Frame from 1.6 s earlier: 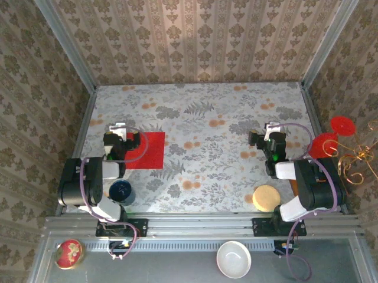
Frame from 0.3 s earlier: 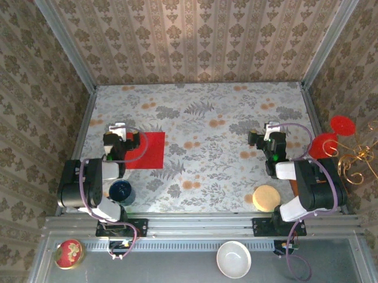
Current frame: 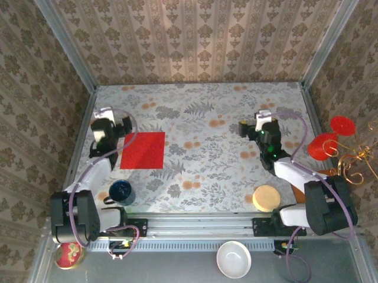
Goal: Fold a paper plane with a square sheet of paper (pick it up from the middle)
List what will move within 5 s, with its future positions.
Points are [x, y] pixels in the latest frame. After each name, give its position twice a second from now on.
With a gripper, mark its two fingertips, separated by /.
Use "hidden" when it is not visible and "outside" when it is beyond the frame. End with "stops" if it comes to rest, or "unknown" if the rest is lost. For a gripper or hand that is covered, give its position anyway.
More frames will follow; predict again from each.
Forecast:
red sheet of paper: [143, 150] [143, 150] [143, 150] [152, 151] [176, 157] [193, 162] [193, 162] [193, 161] [191, 159] [188, 158] [185, 156]
robot's left gripper: [103, 122]/[124, 118] [124, 137]/[142, 129] [135, 149]/[151, 140] [144, 150]/[159, 143] [178, 157]/[190, 152] [184, 157]/[192, 151] [181, 157]/[193, 152] [181, 160]/[195, 154] [181, 160]/[195, 154] [181, 160]/[192, 156] [179, 154]/[183, 152]
robot's right gripper: [246, 121]/[268, 119] [219, 119]/[238, 122] [212, 125]/[229, 132] [210, 127]/[227, 133] [213, 129]/[229, 135] [212, 146]/[222, 150] [206, 155]/[212, 158] [206, 158]/[212, 160] [202, 156]/[207, 158] [198, 155]/[201, 157] [206, 143]/[213, 147]

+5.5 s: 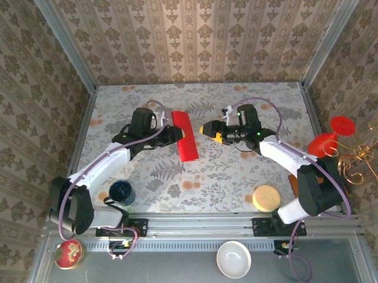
red sheet of paper: [185, 136] [187, 136] [186, 136] [186, 135] [187, 135] [189, 135] [196, 134] [199, 142] [199, 150] [200, 154] [201, 155]
robot's left gripper: [181, 136]/[184, 135] [184, 136]/[186, 135] [179, 134]/[182, 133] [181, 135]/[183, 134] [184, 135]/[186, 134] [182, 135]/[184, 134] [170, 138]/[180, 132] [152, 143]/[167, 134] [164, 154]/[179, 147] [180, 160]/[193, 155] [187, 156]/[196, 153]
robot's right gripper: [200, 131]/[211, 136] [189, 134]/[196, 139] [191, 132]/[196, 135] [191, 131]/[196, 135] [190, 130]/[195, 133] [195, 130]/[197, 131] [202, 132]/[202, 132] [201, 126]/[201, 126] [196, 148]/[196, 149] [203, 152]/[203, 152] [205, 151]/[205, 151]

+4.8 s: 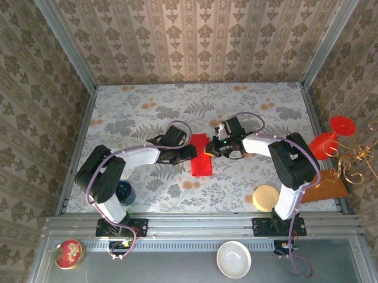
robot's left gripper: [184, 159]/[195, 155] [189, 157]/[196, 155] [188, 159]/[195, 157] [188, 160]/[196, 158] [188, 160]/[196, 159] [188, 160]/[196, 159] [188, 160]/[197, 159] [188, 161]/[197, 159] [188, 158]/[197, 157] [181, 146]/[188, 145] [197, 159]/[199, 159]
robot's right gripper: [205, 152]/[205, 152] [205, 152]/[206, 152] [215, 145]/[220, 147] [216, 147]/[221, 149] [215, 148]/[219, 150] [213, 148]/[216, 150] [209, 154]/[211, 156] [205, 155]/[207, 156] [206, 157]/[208, 157] [201, 159]/[203, 160] [201, 160]/[202, 160]

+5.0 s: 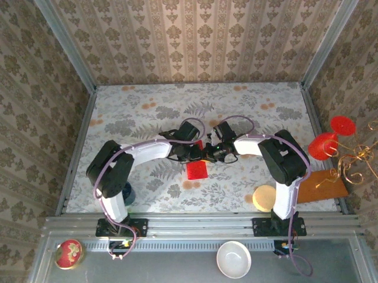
robot's left gripper: [197, 159]/[199, 159] [197, 159]/[197, 159] [197, 160]/[197, 160] [193, 161]/[193, 161] [176, 161]/[176, 161] [195, 162]/[195, 162] [184, 166]/[184, 166] [192, 161]/[193, 161] [188, 169]/[188, 169] [188, 167]/[188, 167] [188, 175]/[188, 175]

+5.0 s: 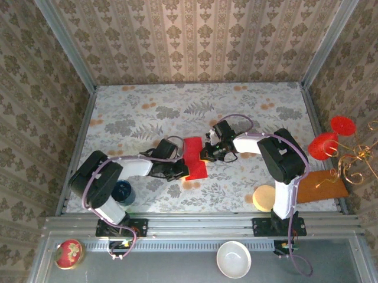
robot's left gripper: [188, 175]/[188, 175] [187, 173]/[188, 173] [184, 179]/[185, 179] [191, 157]/[191, 157] [189, 156]/[189, 156] [177, 149]/[177, 149] [190, 151]/[190, 151] [175, 144]/[175, 144] [190, 146]/[190, 146] [175, 137]/[175, 137] [180, 141]/[182, 140]

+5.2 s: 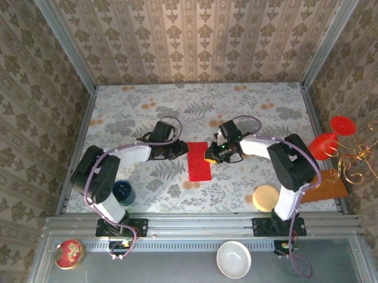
red sheet of paper: [199, 162] [199, 162] [198, 162] [191, 156] [191, 156] [191, 156] [191, 156] [191, 156] [195, 157] [201, 159] [198, 158]
robot's left gripper: [184, 152]/[188, 150] [190, 154]/[196, 151] [189, 155]/[195, 151] [182, 150]/[188, 146] [184, 156]/[190, 152] [184, 157]/[189, 152] [184, 157]/[189, 152] [184, 156]/[189, 152] [186, 151]/[189, 149] [189, 153]/[192, 151] [190, 151]/[193, 149]
robot's right gripper: [206, 158]/[208, 159] [208, 158]/[213, 161] [209, 158]/[216, 162] [210, 162]/[218, 166] [208, 169]/[213, 172] [204, 171]/[208, 174] [201, 166]/[204, 168] [202, 167]/[203, 168] [208, 169]/[208, 169] [210, 171]/[211, 172] [208, 168]/[208, 168]

